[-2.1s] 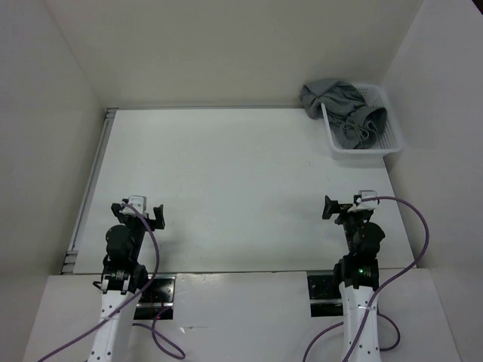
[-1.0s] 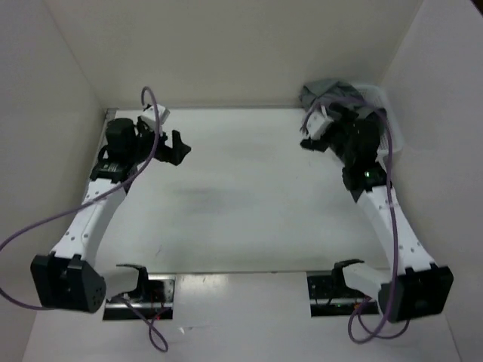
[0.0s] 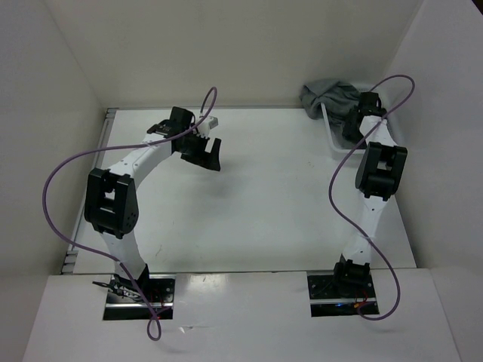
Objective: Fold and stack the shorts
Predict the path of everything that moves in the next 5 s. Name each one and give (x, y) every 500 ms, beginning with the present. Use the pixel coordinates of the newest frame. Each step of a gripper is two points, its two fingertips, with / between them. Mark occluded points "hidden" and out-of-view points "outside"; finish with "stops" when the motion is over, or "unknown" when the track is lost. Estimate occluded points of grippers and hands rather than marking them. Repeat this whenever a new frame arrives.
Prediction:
grey shorts: (345, 111) (341, 104) (324, 80) (254, 160) (227, 206) (227, 206) (227, 207) (228, 206) (226, 155) (228, 141) (236, 188)
robot's left gripper: (202, 163)/(220, 169) (202, 162)/(219, 168) (191, 133)/(211, 140) (162, 114)/(185, 120) (155, 163)/(178, 168) (169, 196)/(188, 200) (167, 214)/(186, 210) (182, 221)/(183, 221) (157, 139)/(157, 139) (148, 148)/(148, 148) (155, 212)/(156, 212)
robot's right gripper: (349, 136)/(365, 140) (360, 120)/(360, 120) (340, 12)/(340, 12) (255, 39)/(284, 39) (257, 172)/(277, 157) (219, 191)/(235, 181) (207, 200)/(221, 191) (214, 202)/(215, 202) (266, 99)/(266, 99) (279, 131)/(279, 131) (306, 207)/(306, 207)

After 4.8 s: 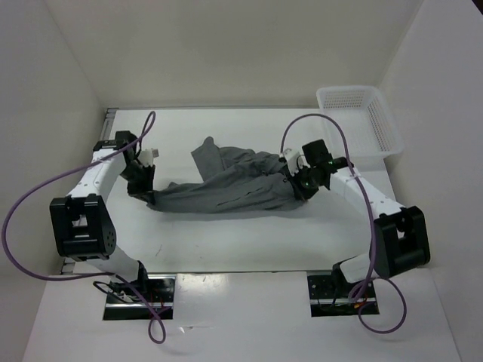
grey shorts: (234, 183) (238, 195) (240, 200) (240, 200) (241, 201) (228, 209) (227, 210) (225, 215) (219, 210) (211, 192) (204, 175)
robot's left gripper: (154, 202)/(154, 202) (153, 219)/(171, 220) (183, 166)/(200, 170) (195, 159)/(211, 163) (205, 171)/(205, 171) (170, 212)/(176, 213) (189, 158)/(205, 162) (208, 183)/(211, 184) (197, 164)/(197, 164) (188, 183)/(198, 186) (174, 164)/(187, 166)
robot's right gripper: (297, 196)/(297, 196) (310, 222)/(320, 202) (287, 168)/(305, 155) (291, 150)/(310, 147) (285, 164)/(288, 163) (289, 165)/(289, 165) (281, 171)/(294, 162) (270, 178)/(281, 168) (272, 165)/(272, 165) (269, 160)/(269, 160) (272, 181)/(272, 181)

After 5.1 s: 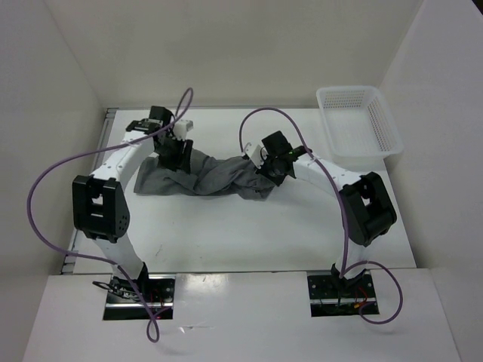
grey shorts: (204, 175) (205, 176) (207, 176) (216, 155) (198, 144) (221, 168) (230, 183) (227, 165) stops
robot's left gripper: (178, 170)/(190, 172) (186, 180)/(199, 185) (185, 186)/(185, 186) (144, 117)/(144, 117) (84, 109)/(84, 109) (119, 108)/(119, 108) (153, 143)/(153, 143) (157, 123)/(158, 123) (159, 147)/(173, 148) (186, 201)/(200, 206) (198, 216)/(202, 217)
robot's right gripper: (272, 180)/(272, 180) (272, 179)/(272, 179) (273, 177)/(273, 177) (273, 127)/(273, 127) (300, 94)/(300, 94) (298, 110)/(298, 110) (280, 142)/(280, 142) (276, 119)/(281, 118) (278, 134)/(297, 129) (279, 166)/(296, 160) (281, 171)/(287, 168)

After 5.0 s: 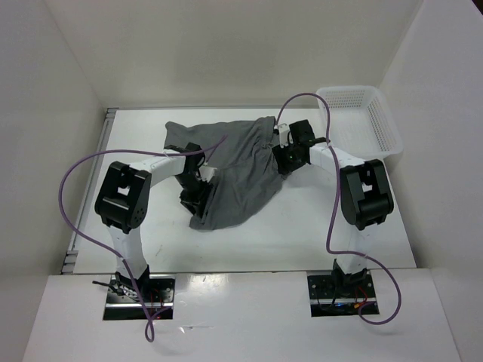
grey shorts: (227, 165) (226, 168) (226, 164) (229, 164) (231, 164) (223, 183) (223, 198) (223, 198) (223, 198) (222, 200) (221, 201)
robot's left gripper: (197, 215)/(203, 217) (168, 183)/(168, 183) (154, 155)/(169, 157) (170, 204)/(185, 205) (179, 201)/(179, 201) (155, 228)/(155, 228) (145, 216)/(153, 218) (161, 156)/(175, 158) (172, 167)/(182, 168) (165, 186)/(175, 187) (171, 134)/(188, 136)
robot's right gripper: (280, 171)/(289, 167) (288, 179)/(288, 179) (289, 183)/(289, 183) (290, 183)/(290, 183) (292, 182)/(292, 182) (290, 218)/(291, 214) (293, 204)/(299, 193) (295, 150)/(308, 147) (288, 154)/(302, 152) (283, 155)/(299, 152) (281, 154)/(296, 150)

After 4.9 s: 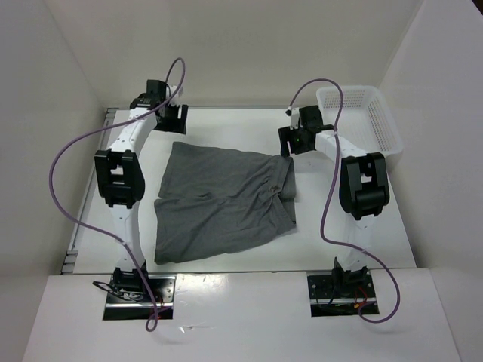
grey shorts: (221, 201) (221, 201) (221, 201) (224, 197) (228, 193) (229, 207) (231, 226) (230, 236) stops
robot's left gripper: (168, 131)/(185, 133) (175, 146)/(191, 148) (185, 147)/(185, 147) (185, 147)/(185, 147) (167, 119)/(167, 119) (162, 180)/(162, 180) (160, 209)/(160, 209) (166, 236)/(166, 236) (157, 232)/(168, 241) (165, 201)/(180, 205) (173, 220)/(187, 223)
robot's right gripper: (282, 154)/(297, 150) (279, 158)/(293, 154) (283, 163)/(289, 162) (283, 164)/(283, 163) (283, 136)/(283, 136) (285, 157)/(285, 157) (290, 183)/(290, 183) (292, 223)/(292, 223) (301, 238)/(289, 213) (279, 203)/(287, 183) (283, 221)/(289, 206)

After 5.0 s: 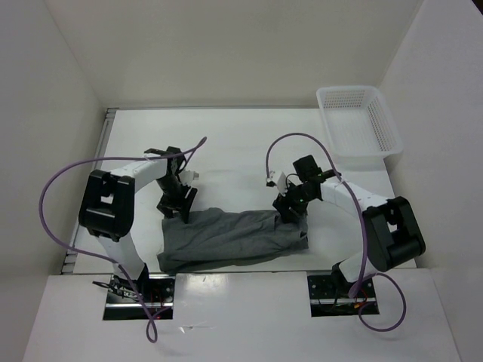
grey shorts: (228, 239) (227, 208) (220, 186) (220, 184) (219, 185) (217, 190) (215, 195) (215, 195) (216, 196) (217, 199) (217, 202)
robot's left gripper: (173, 220)/(187, 223) (179, 204)/(179, 204) (165, 154)/(183, 158) (151, 184)/(170, 187) (163, 196)/(166, 196) (154, 174)/(154, 174) (155, 212)/(158, 213) (155, 190)/(168, 192) (187, 198)/(197, 203) (188, 208)/(198, 212) (173, 209)/(185, 215)
robot's right gripper: (283, 221)/(289, 206) (280, 197)/(281, 195) (272, 135)/(291, 122) (263, 189)/(274, 172) (272, 201)/(275, 191) (276, 187)/(276, 187) (278, 215)/(279, 210) (267, 197)/(269, 184) (251, 203)/(251, 203) (251, 230)/(251, 230) (260, 199)/(260, 199)

